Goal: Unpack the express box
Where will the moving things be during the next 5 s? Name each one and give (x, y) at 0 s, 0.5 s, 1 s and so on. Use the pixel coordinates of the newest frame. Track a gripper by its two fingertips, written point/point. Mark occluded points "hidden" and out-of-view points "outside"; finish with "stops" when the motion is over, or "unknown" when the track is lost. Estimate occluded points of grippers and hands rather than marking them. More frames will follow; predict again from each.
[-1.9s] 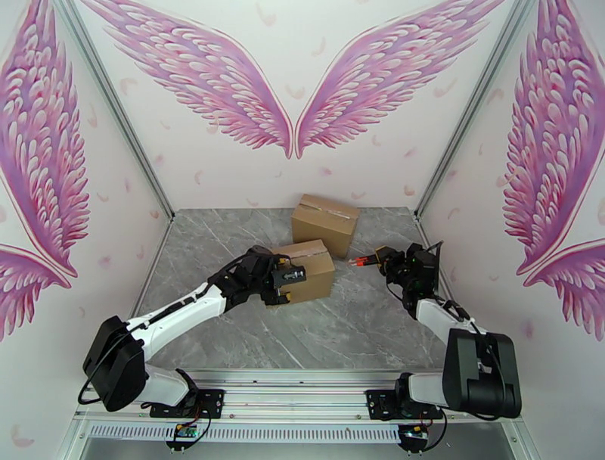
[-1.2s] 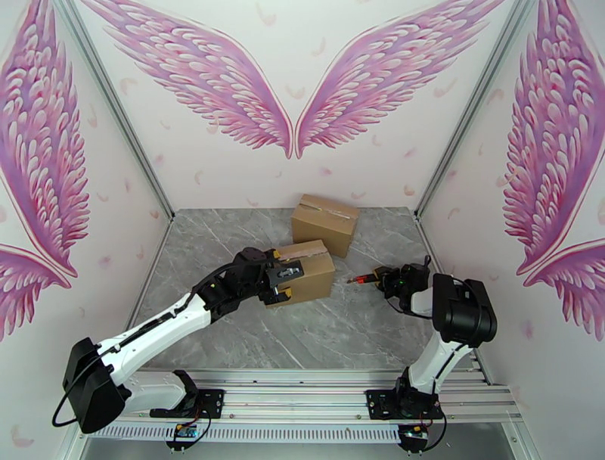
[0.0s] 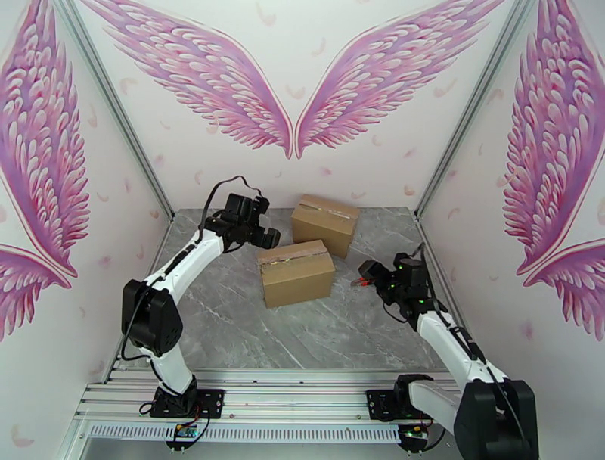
cardboard box with slit tape: (297, 274) (295, 277) (293, 286) (293, 287) (293, 287) (292, 287) (289, 287) (285, 286) (280, 284) stops
left gripper: (264, 241)/(262, 247) (264, 262)/(263, 268) (271, 282)/(268, 288) (283, 281)/(280, 287) (287, 282)/(284, 288) (292, 285)/(289, 289) (287, 287)/(284, 290) (279, 285)/(277, 289) (268, 282)/(266, 285) (282, 277)/(279, 281) (286, 269)/(283, 273)
right gripper: (371, 285)/(372, 275) (329, 279)/(330, 273) (319, 262)/(320, 257) (314, 268)/(316, 262) (313, 270)/(315, 264) stops

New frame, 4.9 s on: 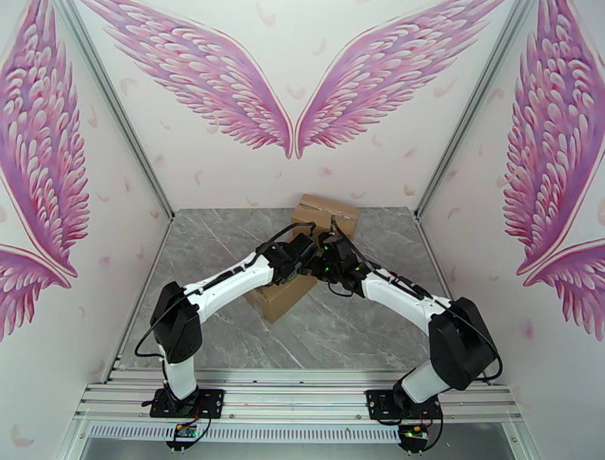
left gripper: (288, 270)/(285, 274) (276, 266)/(273, 270) (268, 260)/(265, 264) (260, 253)/(258, 258) (258, 254)/(256, 259) (257, 257)/(256, 262) (256, 261)/(256, 265) (255, 261)/(255, 266) (254, 261)/(254, 266) (259, 261)/(259, 266) (266, 260)/(266, 265)
right gripper: (310, 272)/(312, 266) (309, 270)/(311, 264) (312, 262)/(314, 257) (315, 255)/(317, 249) (308, 257)/(310, 252) (299, 262)/(301, 257) (289, 267)/(292, 262) (311, 264)/(313, 259) (318, 261)/(320, 255) (301, 259)/(306, 247) (279, 273)/(289, 261)

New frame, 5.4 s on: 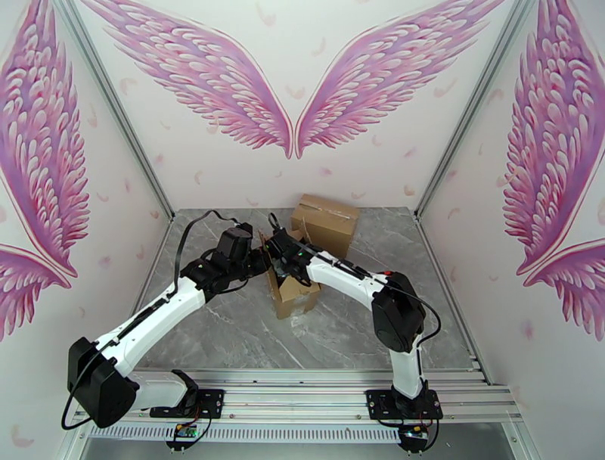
cardboard box with slit tape: (291, 274) (274, 267) (257, 261) (239, 256) (226, 256) (219, 253) stops
brown teddy bear: hidden hidden hidden (314, 208) (295, 243) (271, 251) stops
left gripper: (269, 261)/(269, 266) (251, 256)/(251, 261) (233, 250)/(233, 255) (215, 245)/(215, 249) (202, 236)/(202, 241) (195, 232)/(195, 236) (200, 220)/(197, 230) (231, 226)/(227, 237) (268, 237)/(264, 247) (291, 245)/(287, 255) (292, 248)/(288, 258)
right gripper: (282, 275)/(290, 266) (294, 256)/(301, 244) (306, 236)/(312, 223) (322, 217)/(327, 203) (296, 241)/(300, 231) (268, 246)/(274, 237) (268, 240)/(280, 226) (294, 236)/(305, 222) (325, 232)/(333, 220) (344, 230)/(350, 219) (345, 230)/(351, 219)

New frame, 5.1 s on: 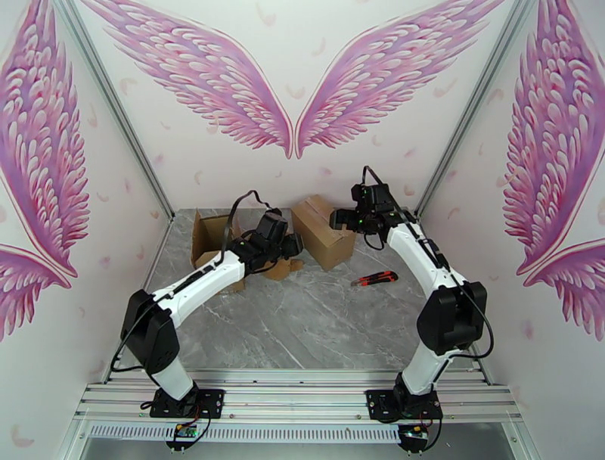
taped cardboard box: (323, 232) (325, 233) (320, 240) (319, 240) (325, 259) stops
left gripper: (292, 249)/(288, 258) (309, 244)/(306, 254) (295, 245)/(292, 255) (303, 249)/(301, 258) (307, 265)/(304, 274) (296, 270)/(292, 279) (291, 272)/(287, 281) (287, 274)/(283, 284) (287, 276)/(283, 286) stops
right gripper: (345, 230)/(351, 219) (344, 235)/(350, 223) (343, 247)/(347, 237) (340, 245)/(344, 235) (346, 265)/(350, 255) (380, 261)/(389, 247) (388, 283)/(383, 263) (390, 288)/(380, 269) (388, 282)/(380, 268) (387, 275)/(379, 264) (386, 268)/(378, 260)

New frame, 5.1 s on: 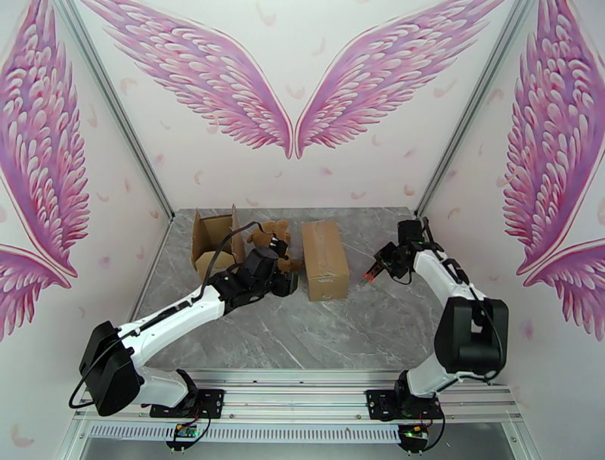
red and black utility knife: (378, 267) (376, 266) (372, 265) (368, 259) (365, 250) (362, 242) stops
left gripper: (287, 280)/(284, 290) (328, 260)/(322, 281) (352, 258)/(353, 275) (359, 258)/(367, 267) (356, 256)/(361, 263) (353, 254)/(354, 260) (352, 254)/(352, 259) (352, 255)/(353, 261) (352, 256)/(354, 263) (352, 258)/(353, 265) (352, 260)/(352, 268)
right gripper: (386, 267)/(378, 259) (383, 262)/(376, 255) (379, 262)/(372, 254) (371, 260)/(367, 250) (361, 258)/(363, 244) (351, 256)/(360, 237) (346, 253)/(355, 234) (344, 250)/(350, 234) (342, 247)/(345, 233) (344, 248)/(347, 231) (345, 249)/(350, 230)

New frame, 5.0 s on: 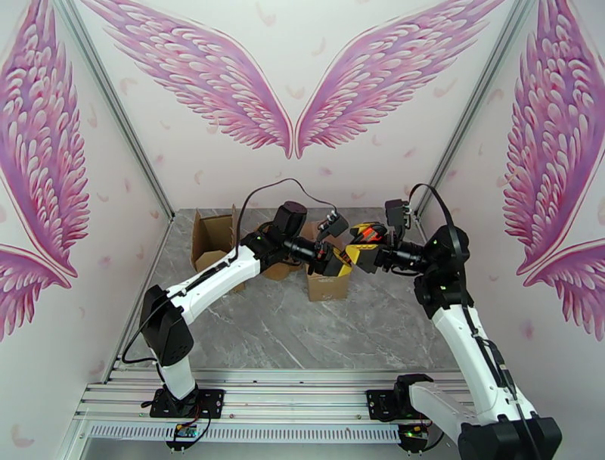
taped cardboard box: (325, 260) (325, 260) (325, 260) (325, 260) (325, 260) (325, 260) (325, 260) (325, 260) (330, 264) (336, 269) (340, 273)
red and black utility knife: (360, 241) (361, 241) (361, 241) (361, 241) (359, 242) (359, 242) (356, 245) (371, 246) (372, 245) (369, 243) (367, 242)
left gripper: (352, 260)/(352, 268) (353, 261)/(353, 269) (355, 261)/(355, 269) (355, 262)/(355, 271) (354, 263)/(354, 274) (354, 263)/(356, 273) (338, 253)/(344, 265) (312, 248)/(309, 261) (313, 256)/(307, 269) (321, 267)/(315, 281) (327, 275)/(320, 290)
right gripper: (345, 249)/(350, 230) (345, 248)/(349, 232) (346, 247)/(348, 234) (345, 246)/(348, 236) (344, 246)/(351, 238) (343, 244)/(351, 238) (346, 240)/(355, 236) (366, 248)/(374, 242) (367, 250)/(375, 244) (364, 251)/(372, 245) (362, 252)/(370, 245)

